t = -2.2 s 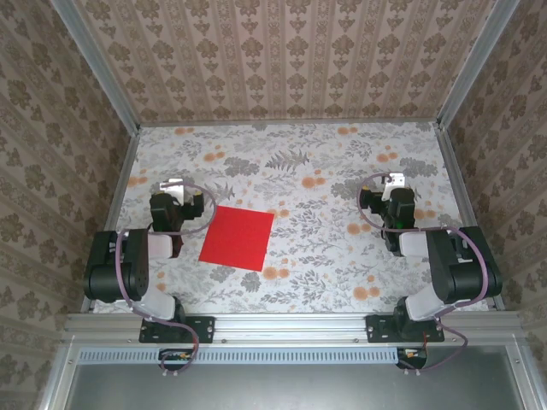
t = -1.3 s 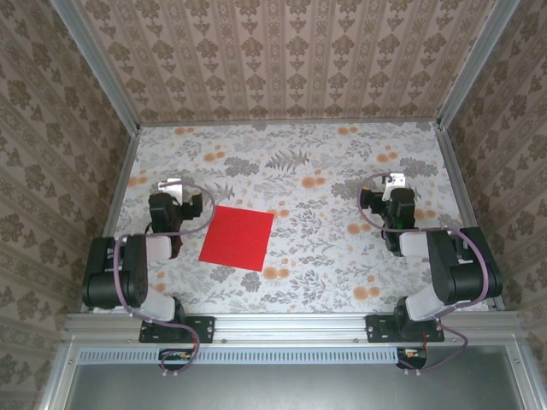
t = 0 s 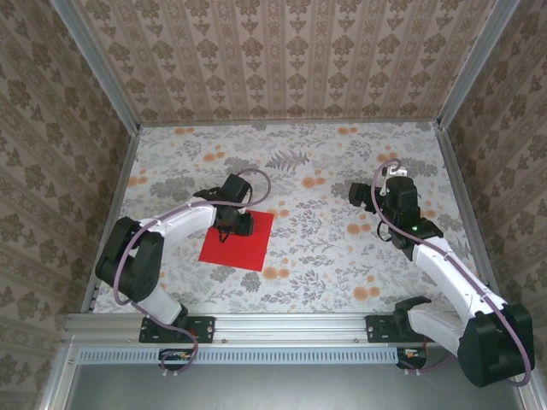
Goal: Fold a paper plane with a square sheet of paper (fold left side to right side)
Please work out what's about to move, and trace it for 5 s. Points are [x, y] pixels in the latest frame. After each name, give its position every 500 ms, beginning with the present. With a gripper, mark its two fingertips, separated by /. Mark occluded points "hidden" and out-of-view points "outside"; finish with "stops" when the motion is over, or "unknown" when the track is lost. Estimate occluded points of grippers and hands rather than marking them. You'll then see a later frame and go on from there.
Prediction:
red paper sheet: [237, 238] [242, 236] [260, 227] [276, 217] [279, 215] [279, 215] [279, 215] [280, 214] [279, 212] [282, 207] [286, 195]
robot's left gripper: [241, 229]/[248, 230] [253, 234]/[256, 235] [276, 224]/[277, 225] [294, 213]/[296, 213] [276, 196]/[281, 196] [252, 220]/[266, 218] [257, 223]/[267, 221] [258, 228]/[266, 226] [261, 225]/[268, 224] [253, 213]/[264, 211] [228, 192]/[242, 188]
robot's right gripper: [356, 186]/[386, 191] [352, 184]/[383, 188] [352, 186]/[383, 190] [351, 189]/[381, 193] [329, 185]/[359, 187] [303, 192]/[331, 192] [292, 200]/[319, 199] [284, 205]/[309, 203] [278, 213]/[295, 212] [280, 211]/[288, 210] [289, 193]/[295, 192]

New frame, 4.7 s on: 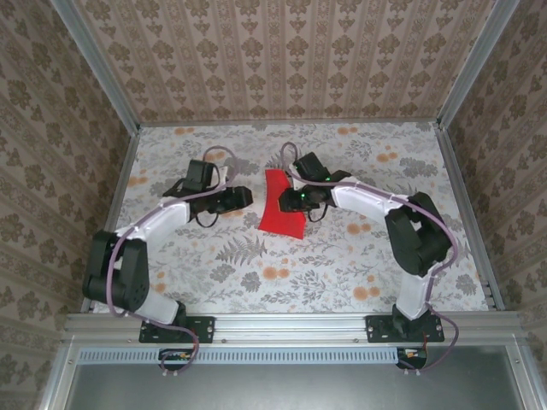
red paper sheet: [284, 205] [288, 189] [288, 179] [286, 180] [289, 197] [287, 225] [282, 234] [280, 233] [280, 231] [284, 231] [287, 230]
robot's left gripper: [238, 203]/[252, 200] [229, 179]/[242, 178] [250, 164]/[256, 172] [260, 169]/[260, 169] [263, 186]/[263, 186] [264, 221]/[264, 221] [256, 229]/[256, 229] [255, 227]/[255, 227] [257, 222]/[263, 220] [272, 219]/[281, 215] [279, 219]/[283, 217]
robot's right gripper: [282, 206]/[289, 206] [293, 183]/[298, 181] [289, 181]/[291, 179] [287, 184]/[289, 181] [295, 186]/[306, 181] [306, 206]/[324, 203] [308, 217]/[316, 218] [305, 228]/[308, 228] stops

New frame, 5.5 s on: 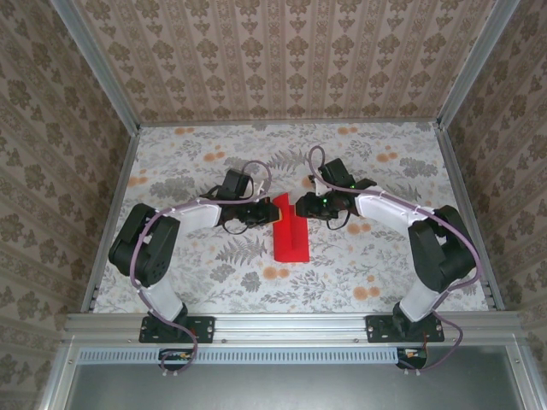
robot's left gripper: [280, 218]/[281, 218] [280, 218]/[280, 218] [280, 218]/[280, 218] [269, 221]/[279, 219] [272, 224]/[283, 222] [274, 230]/[284, 228] stops
robot's right gripper: [297, 213]/[307, 214] [287, 213]/[295, 217] [288, 220]/[289, 220] [297, 224]/[297, 224] [302, 226]/[302, 226] [305, 228]/[306, 228] [309, 221]/[319, 223] [316, 216]/[328, 219] stops

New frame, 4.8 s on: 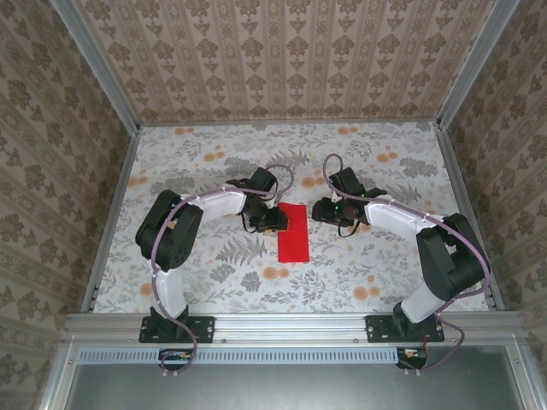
robot's left gripper: [274, 231]/[284, 230] [274, 231]/[284, 230] [274, 231]/[284, 230] [274, 231]/[284, 230] [274, 231]/[284, 230] [272, 228]/[283, 228] [286, 217]/[290, 216] [286, 231]/[289, 231] [281, 233]/[284, 233] [274, 228]/[276, 227] [286, 231]/[289, 231]
robot's right gripper: [316, 215]/[329, 218] [316, 215]/[329, 218] [312, 217]/[319, 219] [303, 229]/[306, 230] stops

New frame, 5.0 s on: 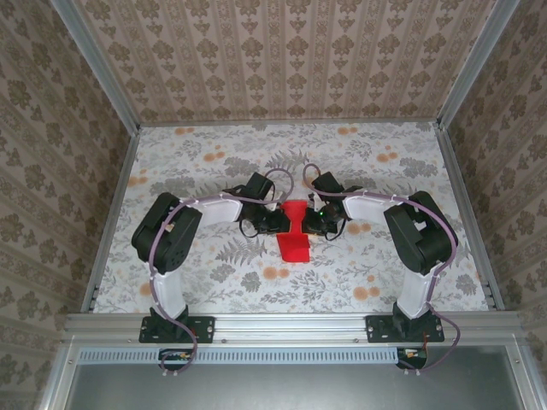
robot's left gripper: [286, 231]/[289, 231] [285, 234]/[288, 233] [285, 234]/[288, 234] [285, 234]/[288, 234] [286, 234]/[288, 234] [284, 247]/[286, 247] [282, 259]/[284, 259] [283, 256]/[286, 256] [285, 247]/[288, 247] [284, 256]/[286, 256] [281, 266]/[284, 266]
robot's right gripper: [304, 232]/[307, 233] [304, 232]/[306, 233] [296, 215]/[299, 215] stops

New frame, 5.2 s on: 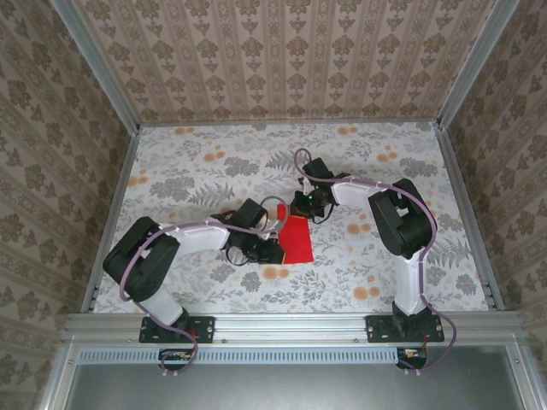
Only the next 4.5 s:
robot's left gripper: [280, 262]/[283, 262] [287, 235]/[290, 235] [284, 238]/[287, 238] [284, 239]/[287, 239] [284, 239]/[287, 239] [289, 228]/[293, 228] [287, 228]/[289, 228] [285, 223]/[287, 223] [282, 212]/[284, 212] [282, 205]/[284, 204]
robot's right gripper: [293, 214]/[295, 215] [293, 214]/[295, 215] [293, 211]/[296, 212] [303, 211]/[307, 212] [304, 246]/[307, 247] stops

